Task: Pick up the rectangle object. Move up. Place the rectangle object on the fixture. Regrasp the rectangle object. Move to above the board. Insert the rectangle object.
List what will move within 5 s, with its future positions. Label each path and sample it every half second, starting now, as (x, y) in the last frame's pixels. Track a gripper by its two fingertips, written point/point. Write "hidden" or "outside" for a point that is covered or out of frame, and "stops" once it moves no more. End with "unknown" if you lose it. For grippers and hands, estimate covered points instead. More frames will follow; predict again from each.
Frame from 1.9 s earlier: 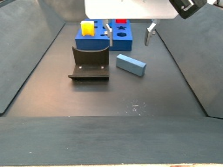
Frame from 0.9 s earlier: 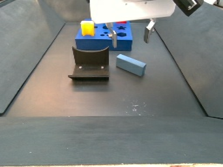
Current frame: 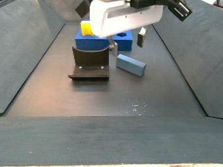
light blue rectangular block: (131, 65) (131, 65) (131, 65) (132, 65) (134, 65) (134, 64) (134, 64) (134, 62) (134, 57) (135, 47) (137, 31)
gripper: (117, 56)/(138, 47) (115, 57)/(133, 48) (115, 63)/(132, 55) (121, 70)/(138, 61) (126, 72)/(142, 63) (130, 68)/(137, 65) (129, 68)/(137, 64) (129, 67)/(137, 63) (129, 61)/(137, 58) (130, 50)/(138, 47) (132, 34)/(141, 32)

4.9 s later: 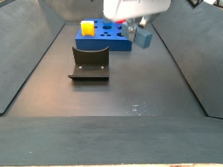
light blue rectangular block: (137, 35) (141, 15) (132, 24) (122, 33) (113, 42) (107, 33) (96, 23) (89, 19) hidden hidden hidden
gripper: (131, 38)/(140, 35) (134, 20)/(144, 17) (121, 30)/(132, 29) (108, 41)/(119, 41) (108, 46)/(118, 46) (103, 38)/(114, 38) (86, 21)/(100, 21) (81, 21)/(96, 21) (83, 37)/(96, 37) (84, 57)/(96, 57) (84, 61)/(95, 61)

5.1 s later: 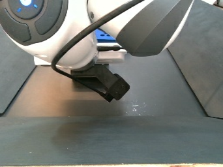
gripper: (79, 62)/(100, 61) (74, 51)/(101, 51) (70, 34)/(100, 33) (70, 12)/(100, 10) (73, 4)/(102, 2) (73, 6)/(102, 3) (74, 7)/(102, 3) (74, 8)/(103, 3) (73, 9)/(103, 4) (73, 8)/(103, 4) (73, 7)/(103, 4)

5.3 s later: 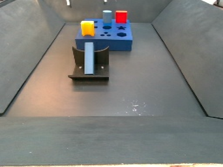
light blue rectangular block: (89, 59) (89, 59) (89, 59) (89, 59) (89, 59) (89, 59) (90, 58) (92, 50) (91, 29) (90, 9) (90, 0)
gripper: (72, 6)/(103, 4) (72, 5)/(104, 3) (72, 5)/(104, 3) (77, 27)/(106, 24) (79, 45)/(106, 42) (79, 54)/(105, 51) (84, 53)/(100, 52) (86, 42)/(98, 41) (84, 20)/(98, 20) outside outside

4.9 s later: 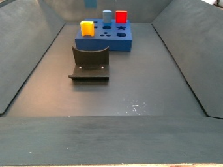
light blue rectangular block: (90, 0) hidden (113, 0) (122, 0) (123, 0) (123, 0) (123, 0) (123, 0) (122, 0) (116, 0) (116, 0)

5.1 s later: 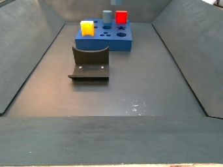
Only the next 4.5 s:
light blue rectangular block: (116, 0) (108, 2) (100, 4) (95, 7) (95, 9) (93, 5) (92, 1) (91, 2) (91, 5) (92, 8)
gripper: outside outside outside outside/(96, 1) (91, 2)/(95, 5) outside outside outside outside/(90, 0) outside/(89, 3)

